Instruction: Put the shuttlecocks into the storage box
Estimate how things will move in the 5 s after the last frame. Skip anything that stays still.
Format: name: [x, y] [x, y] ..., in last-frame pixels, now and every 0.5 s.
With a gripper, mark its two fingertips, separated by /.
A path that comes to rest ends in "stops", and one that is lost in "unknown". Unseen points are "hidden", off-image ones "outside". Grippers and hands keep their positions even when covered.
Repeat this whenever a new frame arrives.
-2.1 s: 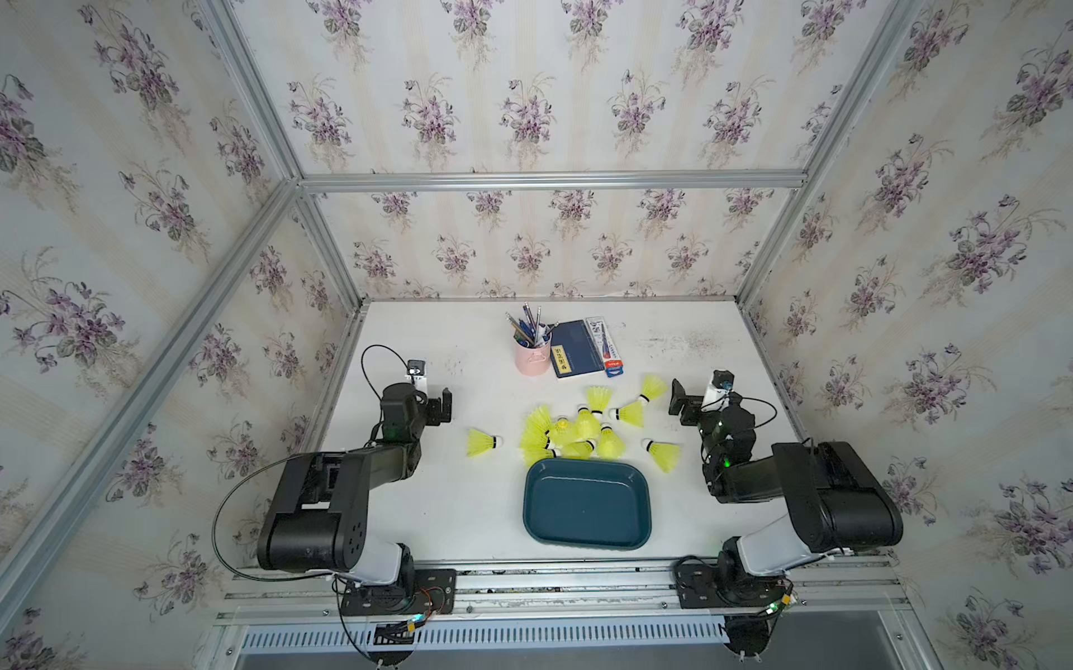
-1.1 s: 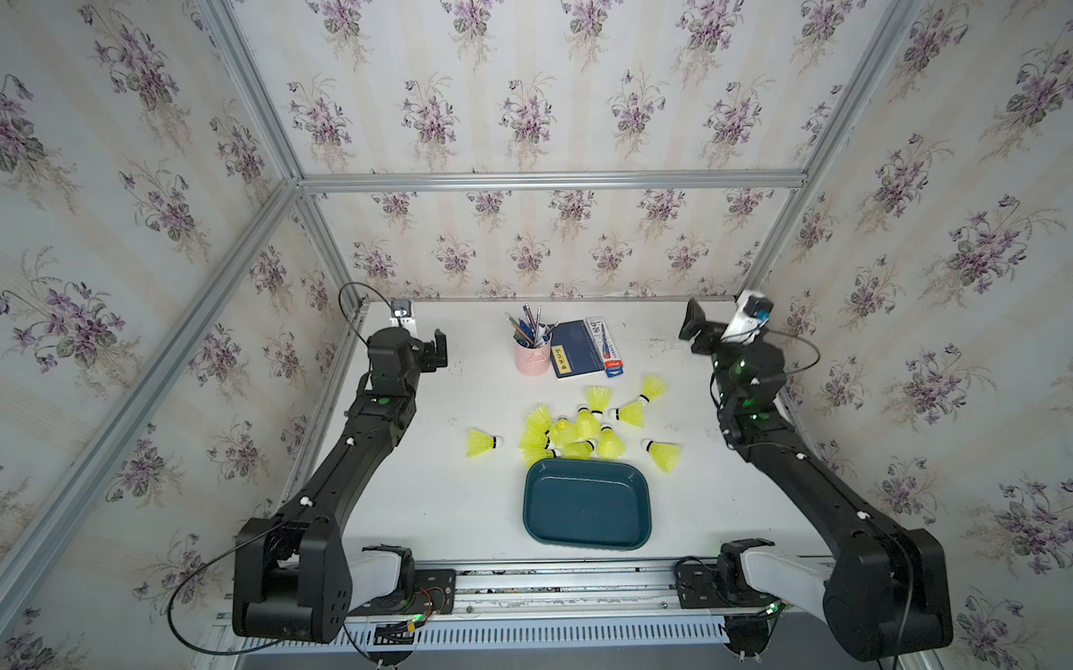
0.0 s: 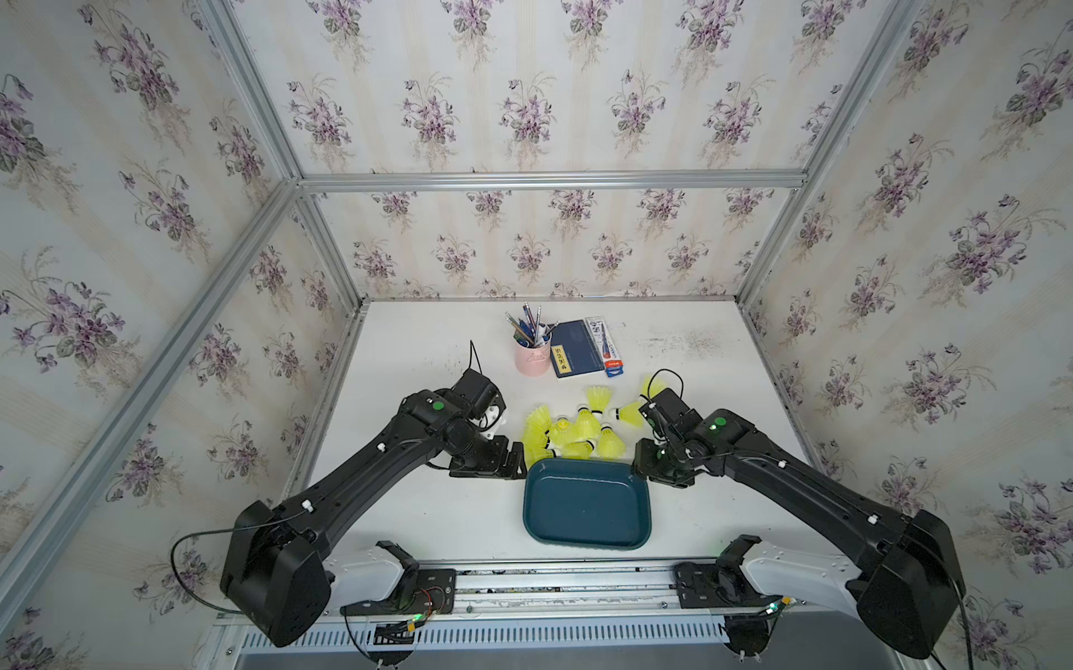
dark teal storage box: [587, 502] [586, 502] [576, 484] stops
yellow shuttlecock: [577, 449] [577, 449] [581, 434] [583, 423] stops
yellow shuttlecock: [536, 452] [536, 452] [530, 424] [526, 405] stops
yellow shuttlecock: [540, 420] [540, 420] [532, 398] [526, 384] stops
yellow shuttlecock: [562, 434] [562, 434] [560, 406] [558, 387] stops
yellow shuttlecock: [585, 424] [585, 424] [584, 406] [583, 394] [583, 394] [583, 394] [583, 394] hidden hidden hidden hidden
robot's left gripper: [486, 474]/[526, 475] [496, 487]/[532, 490] [497, 482]/[532, 483] [489, 471]/[525, 471] [474, 461]/[510, 453] [478, 466]/[509, 444] [490, 466]/[508, 436] [494, 462]/[506, 432] [496, 455]/[506, 426] [492, 456]/[501, 432] [493, 448]/[499, 433]
robot's right gripper: [632, 471]/[654, 477] [634, 494]/[649, 498] [631, 482]/[633, 482] [617, 460]/[620, 460] [619, 462]/[621, 462] [618, 473]/[634, 473] [608, 443]/[633, 445] [557, 402]/[580, 405] [548, 397]/[568, 402] stops

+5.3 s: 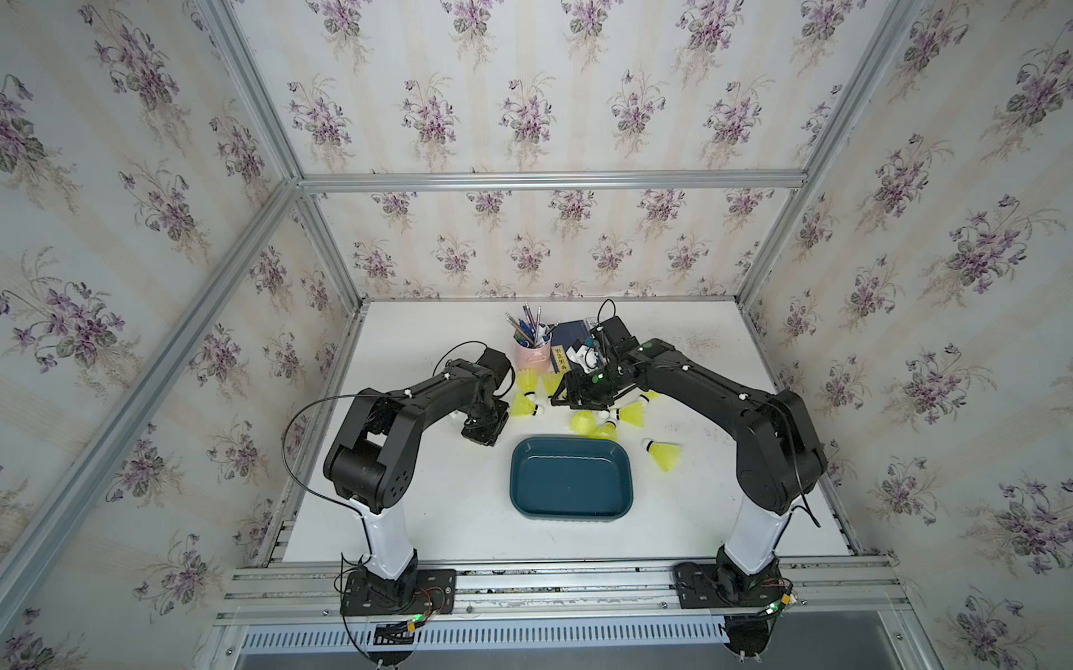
robot's left gripper: [492, 445]/[498, 433] [498, 426]/[511, 417] [521, 471]/[538, 468] [476, 466]/[511, 446] [480, 447]/[508, 435] [486, 447]/[504, 440] [486, 444]/[495, 441] [523, 456]/[535, 457] [564, 457]/[575, 459] [581, 463]/[593, 465] [588, 469]/[601, 471]
robot's right gripper: [552, 402]/[570, 406] [574, 411]/[592, 414] [603, 451]/[622, 455] [601, 450]/[621, 455] [593, 445]/[612, 449] [591, 444]/[611, 448] [592, 444]/[611, 448] [608, 442]/[627, 445] [622, 453]/[641, 458] [629, 453]/[648, 458] [631, 454]/[650, 460]

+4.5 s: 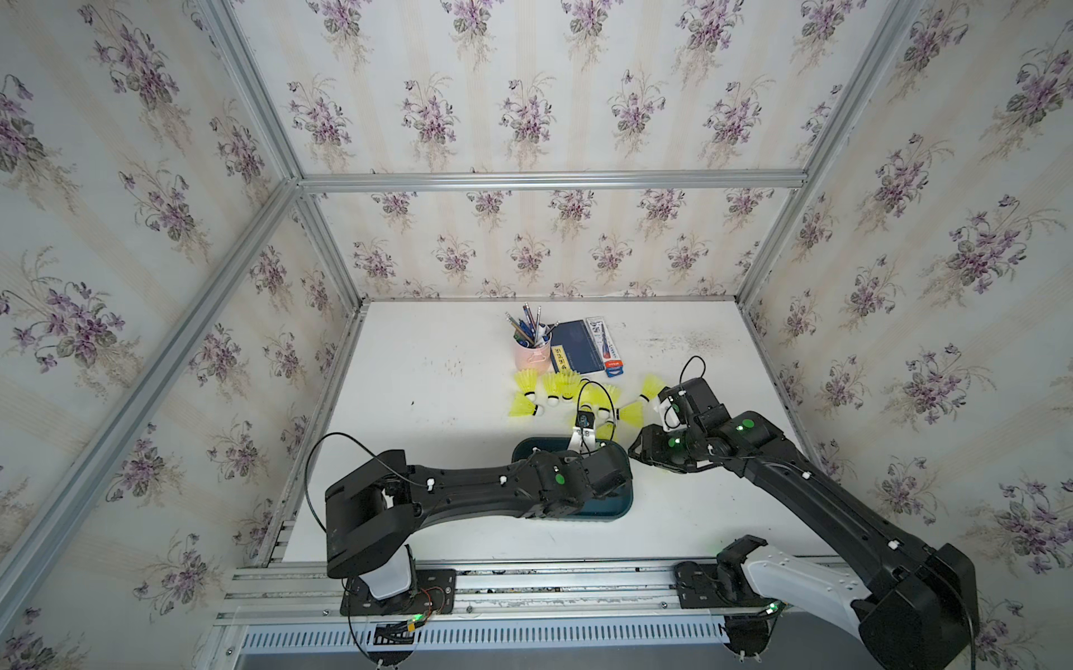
robot's left gripper: [581, 463]/[593, 465] [588, 469]/[601, 471] [584, 475]/[604, 480] [566, 472]/[583, 475] [550, 436]/[592, 441] [549, 426]/[587, 429] [583, 415]/[618, 413] [583, 418]/[619, 411] [582, 420]/[619, 413] [568, 417]/[606, 411] [506, 451]/[547, 449]
robot's right gripper: [629, 453]/[648, 458] [631, 454]/[650, 460] [629, 454]/[648, 460] [633, 448]/[649, 455] [627, 439]/[643, 459] [638, 430]/[647, 453] [648, 432]/[656, 453] [647, 441]/[654, 455] [648, 439]/[654, 449] [635, 413]/[644, 421] [564, 457]/[576, 459]

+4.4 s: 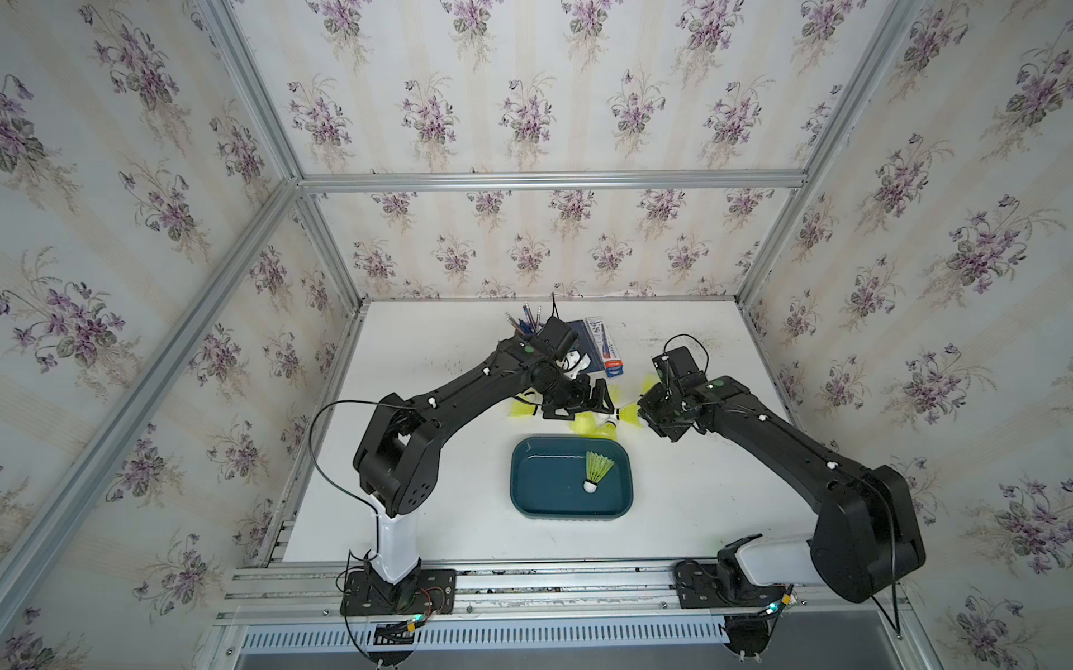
robot's left gripper: [576, 417]/[613, 410] [519, 440]/[559, 438] [471, 484]/[515, 484] [467, 490]/[511, 489] [486, 481]/[526, 481] [492, 481]/[530, 482] [492, 482]/[530, 482] [493, 479]/[531, 479] [507, 448]/[546, 448] [528, 425]/[567, 424] [566, 397]/[603, 394]
robot's right gripper: [640, 414]/[649, 423] [579, 441]/[590, 444] [539, 488]/[550, 489] [533, 494]/[544, 495] [532, 493]/[543, 493] [526, 492]/[542, 493] [523, 489]/[546, 490] [526, 481]/[551, 482] [544, 445]/[570, 449] [622, 392]/[644, 404] [638, 384]/[656, 397]

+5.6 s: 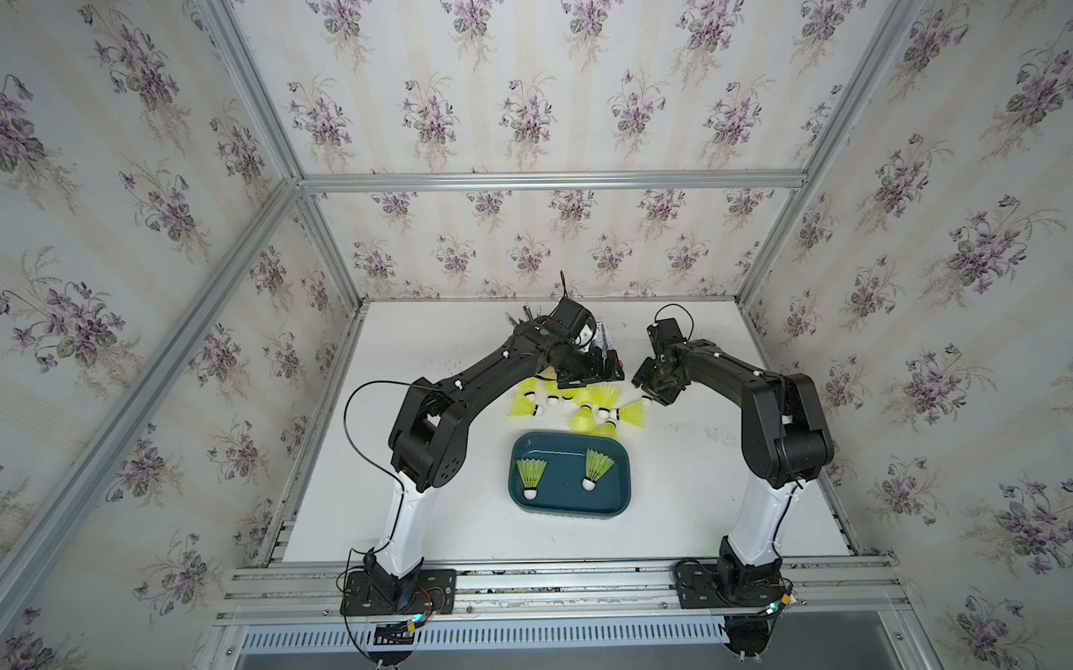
robot's left gripper: [588, 383]/[624, 377] [589, 386]/[625, 379] [590, 388]/[626, 382] [586, 387]/[623, 383] [549, 411]/[589, 411] [510, 445]/[551, 448] [494, 468]/[535, 473] [497, 468]/[538, 472] stops
robot's right gripper: [637, 385]/[653, 397] [638, 395]/[652, 404] [643, 399]/[649, 402] [642, 387]/[650, 392] [604, 419]/[613, 421] [576, 472]/[586, 472] [564, 481]/[573, 482] [564, 481]/[574, 482] [575, 481]/[585, 481] stops

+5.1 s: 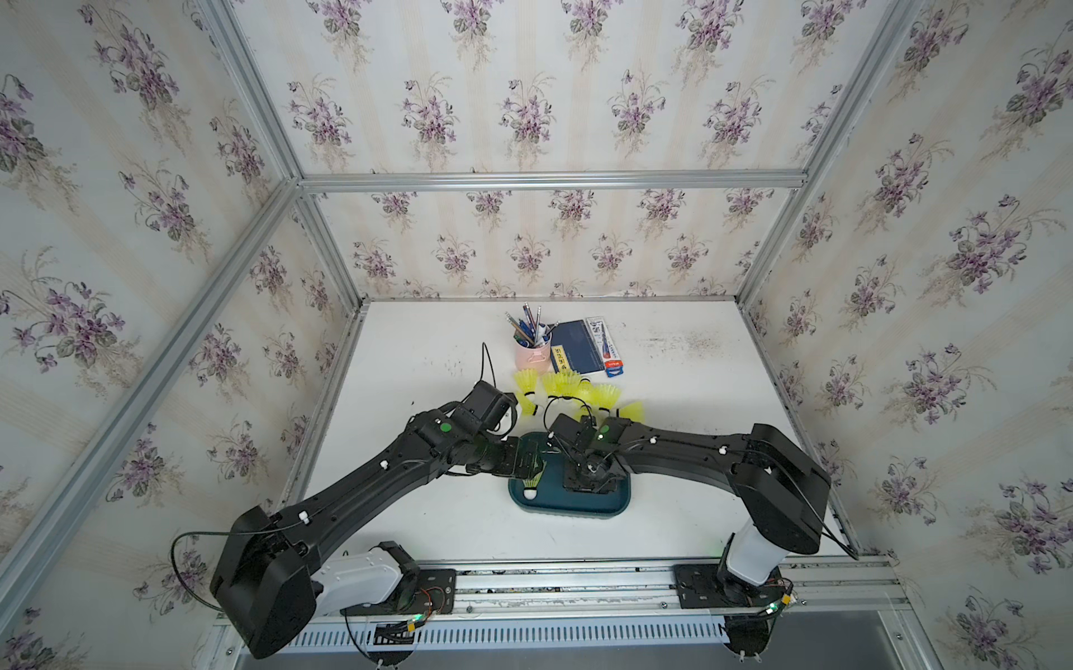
robot's left gripper: [501, 464]/[542, 468] [503, 461]/[543, 464] [507, 439]/[548, 441] [524, 420]/[565, 421] [543, 410]/[582, 410] [559, 403]/[595, 404] [565, 398]/[601, 399] [565, 400]/[601, 401] [564, 402]/[600, 403] [563, 402]/[599, 403] [545, 407]/[584, 405]
robot's right gripper: [572, 482]/[590, 484] [568, 477]/[588, 479] [564, 450]/[585, 454] [596, 412]/[615, 421] [622, 406]/[637, 422] [616, 405]/[627, 424] [617, 408]/[625, 424] [622, 406]/[631, 423] [622, 410]/[630, 425] [627, 414]/[633, 421] [621, 392]/[629, 398]

